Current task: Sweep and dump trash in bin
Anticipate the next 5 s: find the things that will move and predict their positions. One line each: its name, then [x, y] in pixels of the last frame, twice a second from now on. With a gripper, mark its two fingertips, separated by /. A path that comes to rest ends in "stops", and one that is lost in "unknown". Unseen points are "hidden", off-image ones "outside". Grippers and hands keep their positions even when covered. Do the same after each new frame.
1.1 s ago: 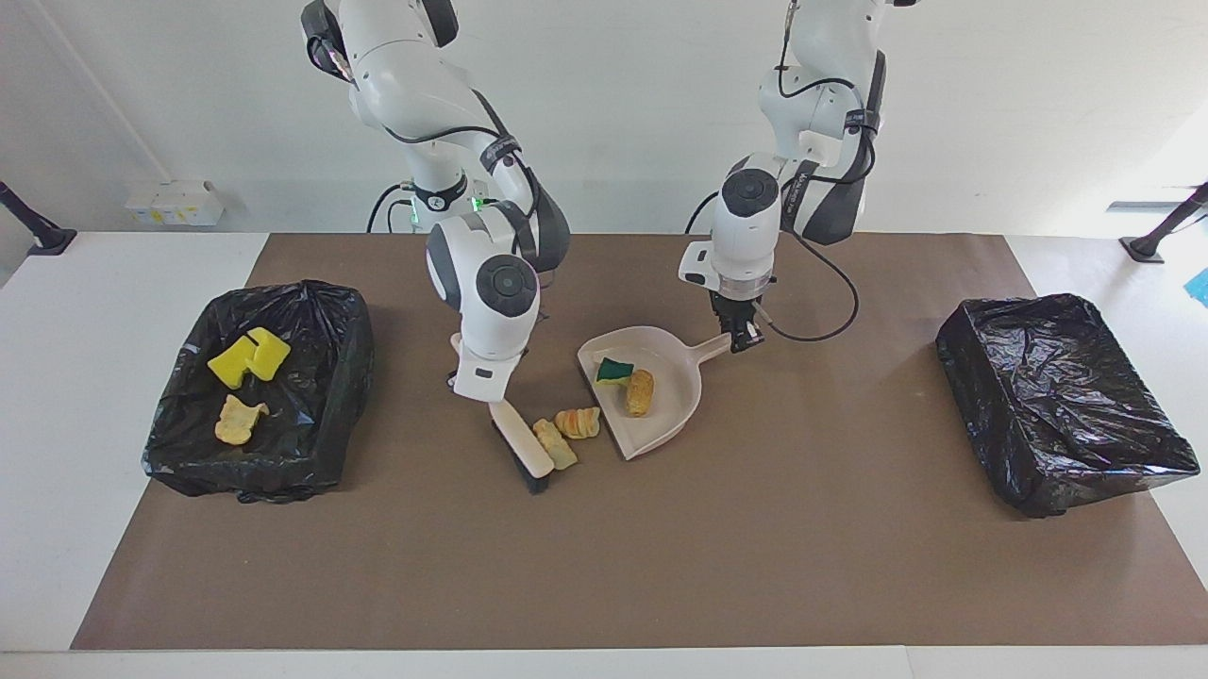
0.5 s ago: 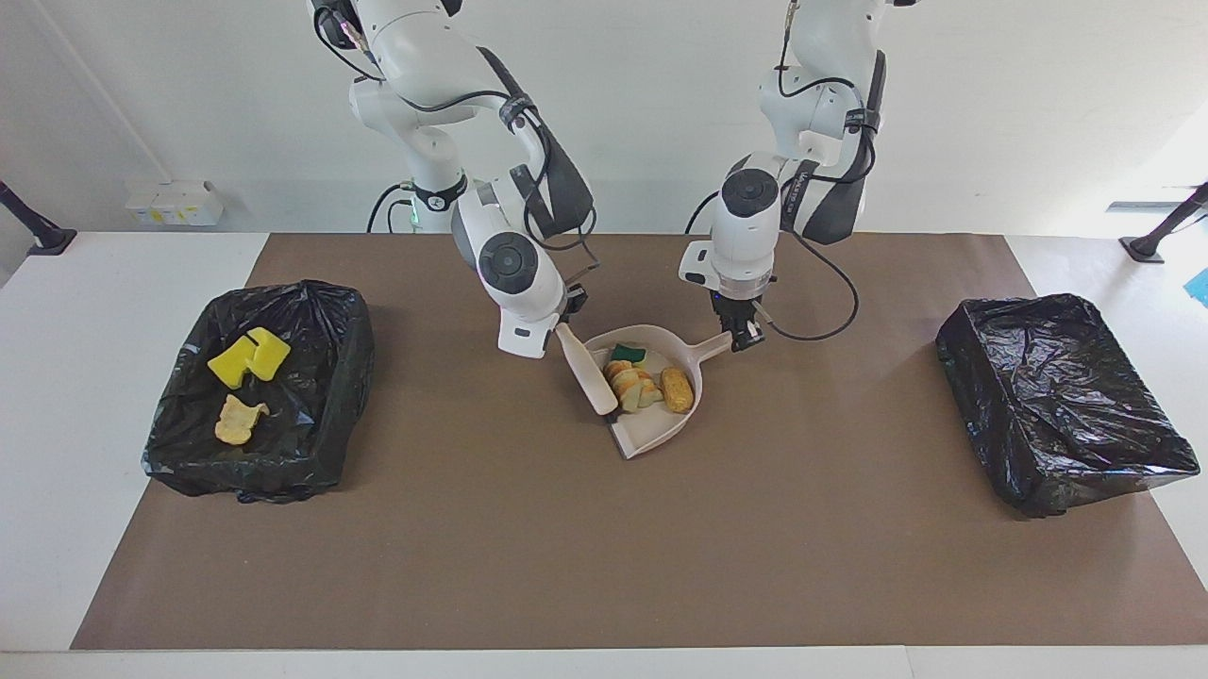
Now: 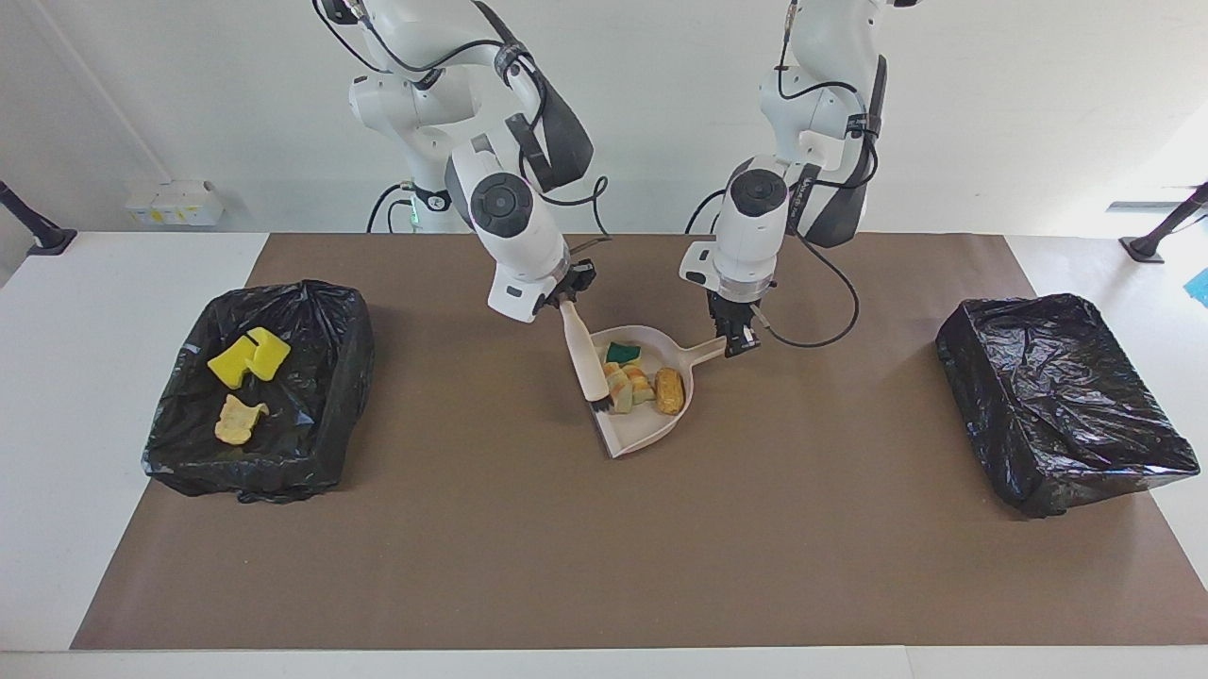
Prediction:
beige hand brush: [583, 353] [555, 330] [568, 308] [614, 303] stops
beige dustpan: [638, 385] [675, 385] [743, 383] [870, 365] [990, 334] [1100, 347] [1120, 359] [1174, 336] [1158, 325] [1043, 355] [956, 403]
green and yellow sponge: [623, 355] [660, 352] [725, 347] [846, 328] [963, 302] [1070, 311] [1069, 334] [1042, 328] [1015, 332] hidden hidden
golden brown bread roll: [668, 390] [707, 393] [777, 393] [903, 379] [1023, 351] [1137, 354] [1097, 386] [1070, 404] [1097, 404] stops
orange striped croissant: [636, 385] [675, 384] [740, 381] [864, 366] [982, 337] [1090, 345] [1055, 373] [1046, 379] [1047, 381] hidden hidden
pale ridged bread piece: [617, 387] [651, 387] [717, 383] [843, 363] [959, 333] [1057, 347] [1014, 369] [1008, 372] [1008, 372] [1008, 372] hidden
robot's left gripper: [721, 343]/[729, 356] [750, 349]/[758, 364] [839, 346]/[849, 362] [972, 338]/[982, 355] [1102, 304]/[1114, 319] outside outside outside outside [1160, 283]/[1179, 298] [1023, 320]/[1043, 332]
robot's right gripper: [557, 304]/[570, 299] [523, 274]/[537, 274] [557, 252]/[571, 252] [614, 255]/[628, 255] [619, 261]/[631, 261] [615, 263]/[632, 263] [602, 276]/[649, 273] [552, 316]/[605, 312] [461, 336]/[521, 336] [379, 287]/[444, 293] [303, 237]/[375, 243]

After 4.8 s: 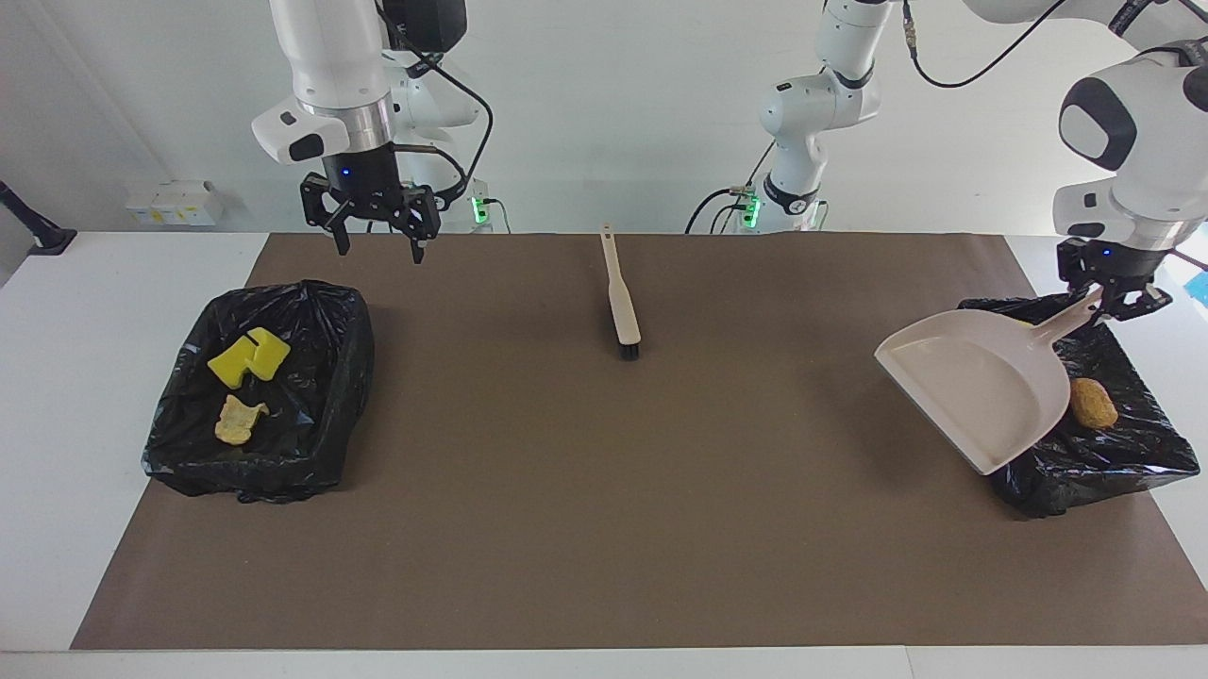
beige dustpan: [983, 383] [916, 432] [809, 480] [706, 482] [643, 485] stops
robot's left gripper: [1076, 305]/[1096, 319] [957, 337]/[978, 347] [818, 383]/[837, 387] [695, 384]/[714, 386] [622, 392]/[640, 391] [630, 407]/[680, 402] [721, 404]/[778, 399] [847, 362]/[909, 365] [895, 294]/[960, 300] [909, 261]/[975, 267] [911, 258]/[979, 264]
robot's right gripper: [346, 251]/[414, 259] [242, 234]/[314, 240] [261, 235]/[329, 240] stops

